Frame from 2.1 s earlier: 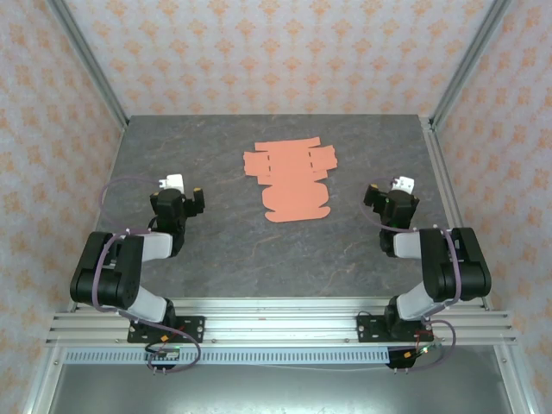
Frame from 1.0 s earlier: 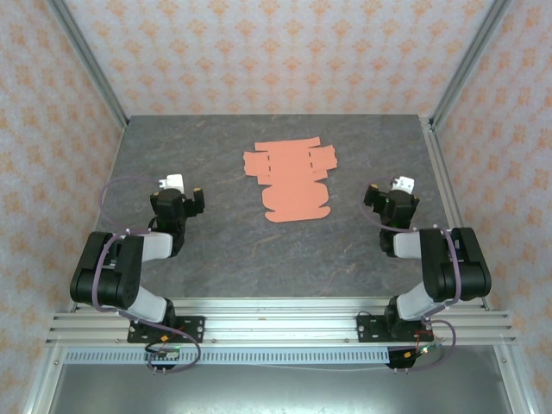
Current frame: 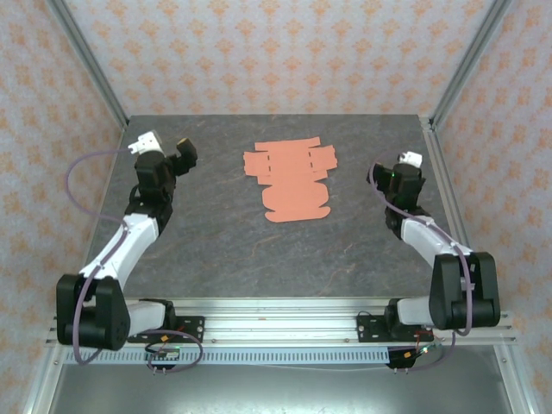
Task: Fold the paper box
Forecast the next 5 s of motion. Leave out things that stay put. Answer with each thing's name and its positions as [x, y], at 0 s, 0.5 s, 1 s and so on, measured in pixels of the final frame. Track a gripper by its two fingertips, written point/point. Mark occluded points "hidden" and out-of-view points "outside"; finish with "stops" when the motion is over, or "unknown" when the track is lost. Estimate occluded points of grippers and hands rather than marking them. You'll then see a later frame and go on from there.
pink paper box blank: [292, 178] [292, 178] [292, 178] [292, 178] [296, 179] [295, 186] [290, 185] [289, 185] [286, 185] [282, 184] [277, 186]
robot's left gripper: [154, 155]/[183, 142] [206, 141]/[231, 129] [231, 159]/[251, 149] [238, 161]/[255, 153] [248, 161]/[258, 156] [258, 158]/[258, 158] [262, 142]/[262, 142] [264, 142]/[264, 142] [263, 143]/[263, 143] [244, 141]/[260, 146] [223, 177]/[234, 174]
robot's right gripper: [379, 166]/[409, 175] [345, 142]/[371, 150] [331, 140]/[355, 150] [330, 138]/[351, 149] [329, 141]/[350, 151] [327, 144]/[349, 153] [320, 138]/[338, 138] [308, 155]/[320, 154] [306, 158]/[313, 156] [307, 155]/[308, 155] [287, 160]/[287, 159]

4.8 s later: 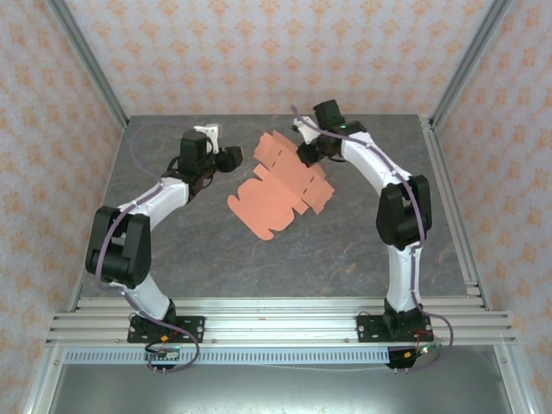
pink paper box blank: [280, 185] [273, 189] [274, 189] [275, 189] [273, 190] [268, 192] [268, 194] [268, 196] [266, 198] stops
robot's left gripper: [226, 152]/[239, 151] [236, 194]/[242, 192] [260, 204]/[262, 203] [266, 196]/[266, 196] [243, 182]/[254, 179] [213, 139]/[223, 136] [227, 147]/[234, 145] [238, 153]/[244, 151] [238, 164]/[242, 163] [232, 160]/[241, 158] [227, 161]/[239, 167]
robot's right gripper: [300, 156]/[301, 156] [287, 159]/[287, 159] [286, 155]/[287, 154] [283, 167]/[284, 167] [278, 164]/[278, 164] [273, 170]/[273, 170] [271, 170]/[271, 170] [269, 167]/[270, 166] [269, 171]/[270, 169] stops

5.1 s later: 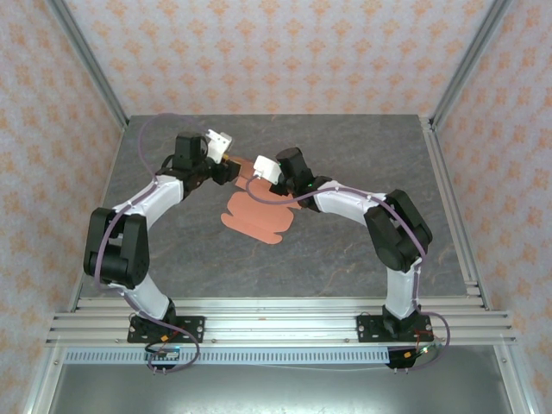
robot's left gripper: [228, 158]/[239, 165] [236, 158]/[245, 166] [242, 163]/[245, 165] [240, 167]/[240, 167] [242, 169]/[242, 169] [243, 171]/[243, 171] [241, 171]/[241, 171] [244, 175]/[244, 175] [242, 179]/[242, 179] [244, 179]/[244, 179] [245, 184]/[245, 184]
robot's right gripper: [273, 173]/[274, 169] [273, 173]/[274, 170] [273, 173]/[274, 169] [273, 175]/[279, 163] [269, 147]/[290, 137] [292, 150]/[316, 154] [283, 160]/[301, 166] [281, 164]/[294, 170] [284, 171]/[298, 176] [281, 170]/[294, 176] [284, 170]/[294, 174]

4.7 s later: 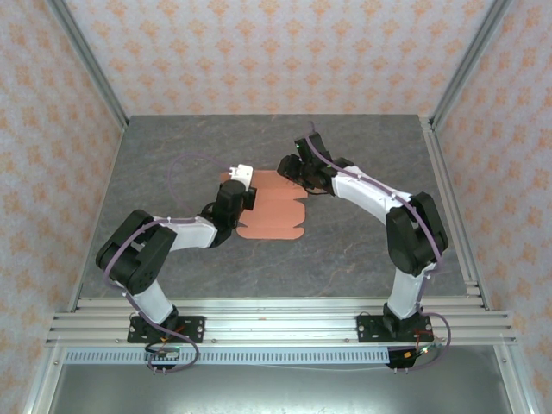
robot's right gripper: [282, 169]/[293, 174] [287, 170]/[297, 174] [296, 169]/[313, 176] [323, 189]/[331, 195] [310, 189]/[316, 193] [307, 186]/[312, 190] [302, 186]/[305, 188] [296, 186]/[300, 187] [293, 187]/[297, 189] [291, 187]/[293, 188] [291, 189]/[298, 190]

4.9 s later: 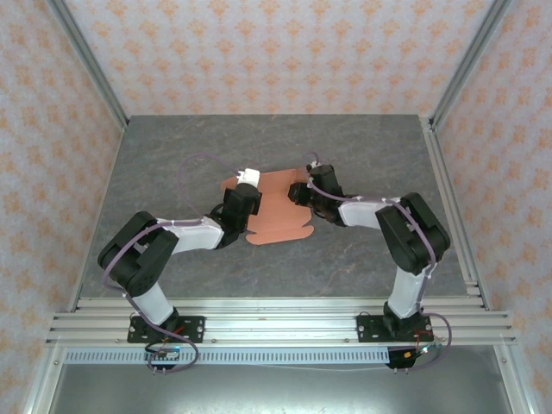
robot's right gripper: [291, 190]/[297, 191] [305, 183]/[315, 185] [329, 148]/[337, 152] [311, 156]/[316, 158] [307, 171]/[312, 174] [310, 170]/[317, 175] [305, 144]/[322, 149] [297, 156]/[319, 163] [292, 167]/[315, 173] [294, 170]/[317, 174] [312, 149]/[333, 155]

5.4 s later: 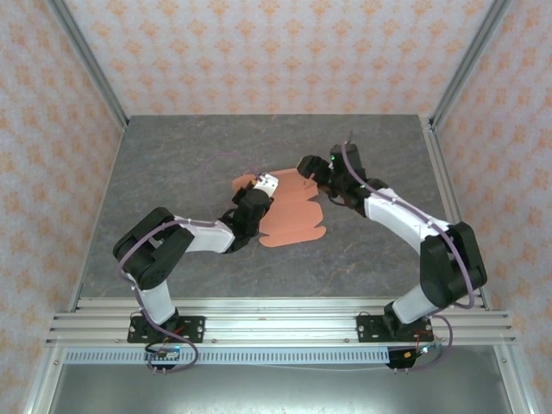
robot's left gripper: [256, 183]/[256, 183] [256, 183]/[256, 183] [256, 183]/[256, 183] [248, 181]/[268, 194] [260, 176]/[273, 188] [268, 171]/[277, 181] [272, 175]/[273, 176] stops
robot's right gripper: [303, 165]/[320, 178] [290, 162]/[302, 175] [293, 166]/[296, 170] [292, 164]/[293, 165] [291, 163]/[292, 165] [290, 164]/[290, 166] [290, 165]/[291, 168] [309, 169]/[315, 180] [343, 153]/[351, 166] [331, 149]/[337, 157] [317, 154]/[322, 161]

